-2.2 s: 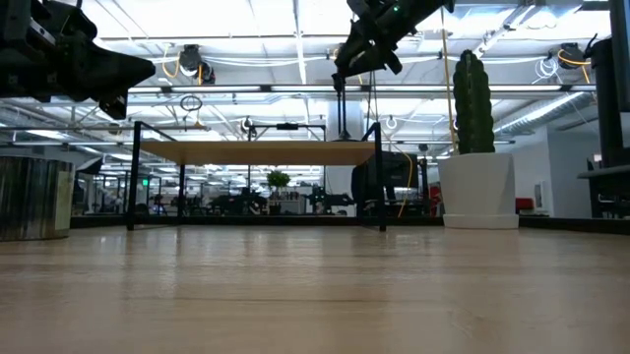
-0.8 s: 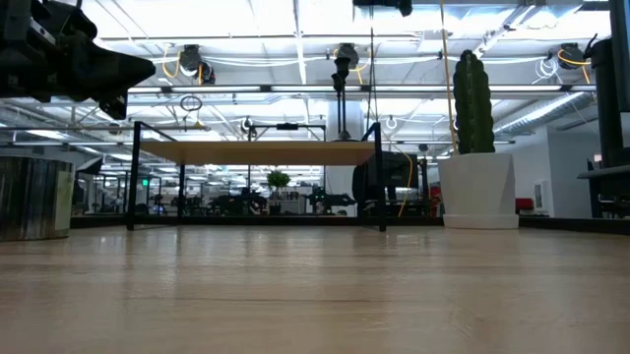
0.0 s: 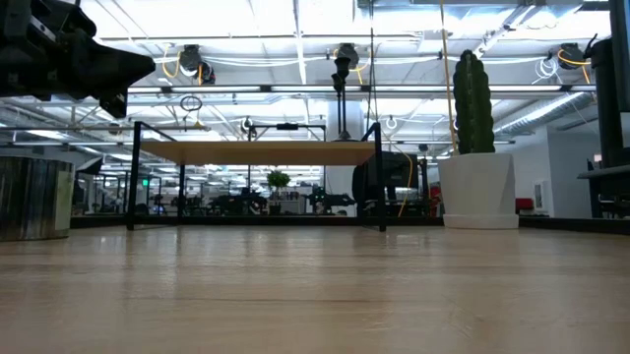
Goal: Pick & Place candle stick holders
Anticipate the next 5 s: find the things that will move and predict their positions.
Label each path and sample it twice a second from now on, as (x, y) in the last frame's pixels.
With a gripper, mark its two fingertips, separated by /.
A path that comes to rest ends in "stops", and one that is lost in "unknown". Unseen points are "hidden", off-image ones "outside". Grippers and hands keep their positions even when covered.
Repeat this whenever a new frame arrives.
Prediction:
robot's left gripper: (154, 65)/(151, 62) (151, 41)/(148, 36) (143, 28)/(139, 23) outside outside outside outside outside outside outside outside
robot's right gripper: outside outside (468, 1)/(468, 1) (487, 7)/(487, 7) (486, 26)/(486, 26) (486, 31)/(486, 31) (490, 33)/(490, 33) (490, 24)/(490, 24) stops

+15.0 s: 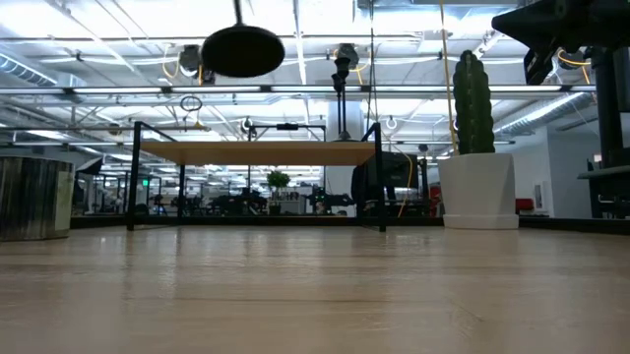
black candlestick holder: (241, 29) (280, 28) (282, 35) (291, 63) (305, 94) (308, 102) (307, 104) stops
robot's left gripper: outside outside outside (291, 30)/(300, 24) (304, 61)/(313, 56) (309, 69)/(318, 65) (309, 77)/(319, 73) (309, 78)/(319, 75) (310, 78)/(320, 74) (307, 77)/(323, 70) (301, 64)/(321, 54)

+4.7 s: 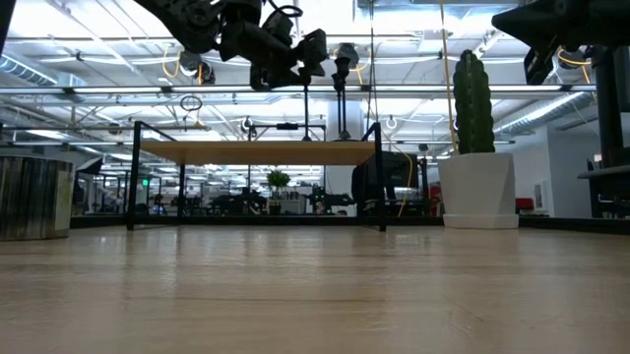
robot's left gripper: (305, 77)/(324, 69) (295, 50)/(315, 39) outside outside outside (180, 31)/outside (169, 27)/outside (168, 25)/outside (168, 25)/outside (135, 56)/(162, 29) (123, 62)/(152, 41)

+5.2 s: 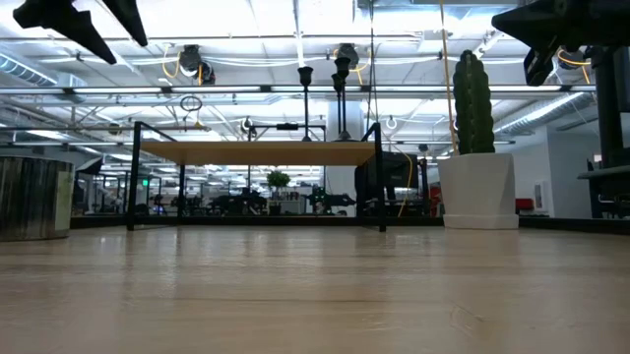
robot's left gripper: (118, 65)/(147, 47) (109, 74)/(140, 58) (86, 91)/(120, 84) (82, 92)/(112, 90) (71, 93)/(112, 90) (68, 99)/(101, 99) (81, 107)/(109, 109) (51, 132)/(82, 138) (36, 155)/(67, 161) stops

